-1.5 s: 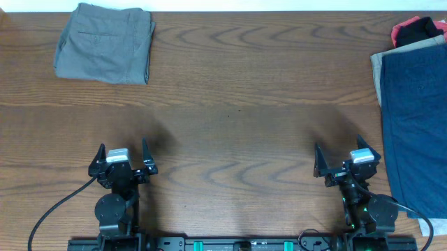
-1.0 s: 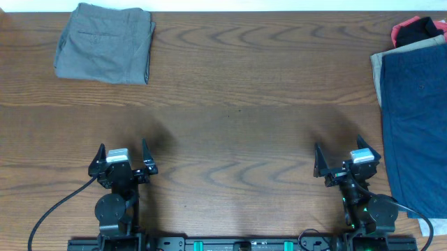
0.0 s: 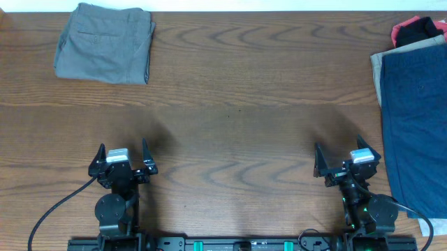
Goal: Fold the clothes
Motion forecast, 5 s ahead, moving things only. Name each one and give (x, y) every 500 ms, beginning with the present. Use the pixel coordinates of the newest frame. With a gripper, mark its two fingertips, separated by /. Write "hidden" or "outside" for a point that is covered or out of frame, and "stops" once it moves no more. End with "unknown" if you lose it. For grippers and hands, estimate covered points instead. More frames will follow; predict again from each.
robot's right gripper: (317, 143)/(355, 135) (317, 143)/(355, 135) (317, 143)/(355, 135) (317, 143)/(355, 135) (302, 152)/(336, 136) (278, 190)/(298, 155) (279, 189)/(299, 154) (285, 176)/(312, 143) (287, 171)/(316, 141) (294, 162)/(326, 134) (300, 122)/(335, 96)

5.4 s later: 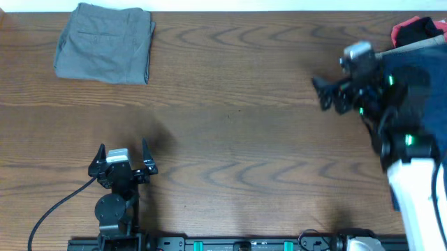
navy blue shorts: (420, 131) (420, 131) (420, 131) (420, 131) (420, 131) (420, 131) (420, 131) (425, 130) (408, 127) (350, 120) (279, 128)
robot's right gripper: (315, 77)/(352, 59) (341, 65)/(380, 53) (376, 74)/(414, 70) (382, 80)/(414, 78) (380, 82)/(410, 82) (386, 81)/(404, 81) (395, 82)/(395, 82) (405, 77)/(405, 77) (390, 57)/(390, 57) (287, 63)/(287, 63) (205, 113)/(205, 113)

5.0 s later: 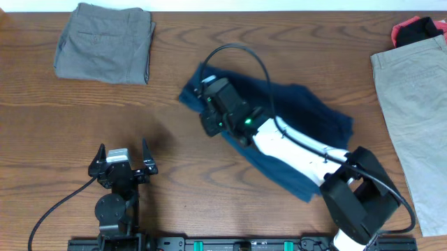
navy blue shorts: (279, 128) (260, 132) (260, 132) (260, 132) (260, 132) (260, 132) (259, 127) (259, 123) stops
robot's right gripper: (205, 113)/(205, 113) (227, 107)/(259, 98) (321, 125)/(358, 135) (318, 152)/(346, 165) (316, 163)/(339, 176) (321, 168)/(332, 174) (326, 155)/(326, 155) (329, 121)/(329, 121) (323, 132)/(330, 136) (313, 161)/(333, 172) (314, 169)/(336, 181)

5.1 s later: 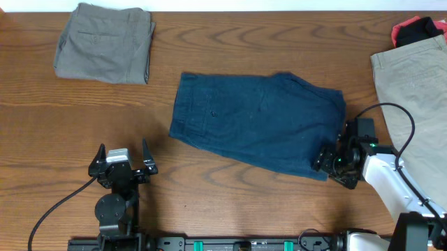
navy blue shorts: (260, 122) (260, 122) (259, 122) (256, 124) (274, 119) (279, 113) (283, 112) stops
robot's left gripper: (105, 144)/(143, 140) (105, 144)/(143, 140) (105, 144)/(143, 140) (105, 144)/(143, 140) (105, 144)/(143, 140) (105, 144)/(143, 140) (105, 144)/(143, 140) (105, 144)/(143, 140) (105, 144)/(143, 140) (105, 144)/(143, 140) (130, 138)/(165, 141)
robot's right gripper: (314, 165)/(335, 176) (315, 160)/(331, 171) (304, 165)/(320, 176) (303, 172)/(303, 172) (335, 147)/(335, 147) (350, 103)/(350, 103) (347, 97)/(363, 105) (337, 103)/(362, 116) (327, 98)/(355, 112) stops

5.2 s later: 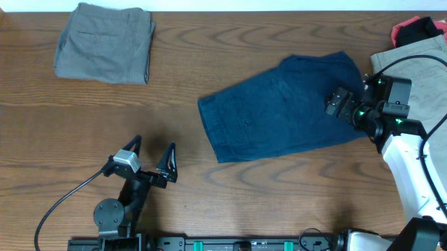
navy blue shorts: (286, 111) (286, 111) (286, 111) (286, 111) (286, 111) (286, 111) (286, 111) (285, 111) (267, 120) (228, 138) (202, 143)
robot's left gripper: (141, 136)/(173, 143) (157, 112)/(186, 120) (194, 125)/(216, 124) (200, 145)/(225, 139) (197, 134)/(224, 128) (203, 132)/(229, 127) (207, 130)/(228, 124) (216, 130)/(217, 130) (198, 138)/(199, 138) (148, 155)/(149, 155) (138, 119)/(138, 119)

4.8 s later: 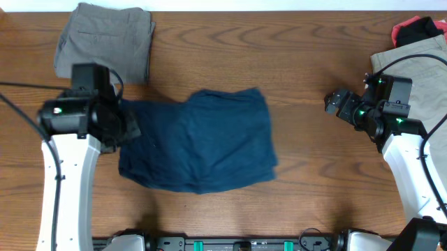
navy blue shorts: (201, 142) (203, 144) (210, 144) (218, 147) (220, 154) (222, 162) (224, 171) stops
robot's left gripper: (129, 131)/(129, 131) (168, 118)/(169, 118) (213, 109)/(214, 109) (230, 113)/(231, 113) (243, 127)/(243, 127) (252, 148)/(252, 148) (253, 170)/(254, 171) (244, 176)/(263, 180) (223, 156)/(241, 156) (170, 130)/(186, 125) (155, 129)/(177, 123)

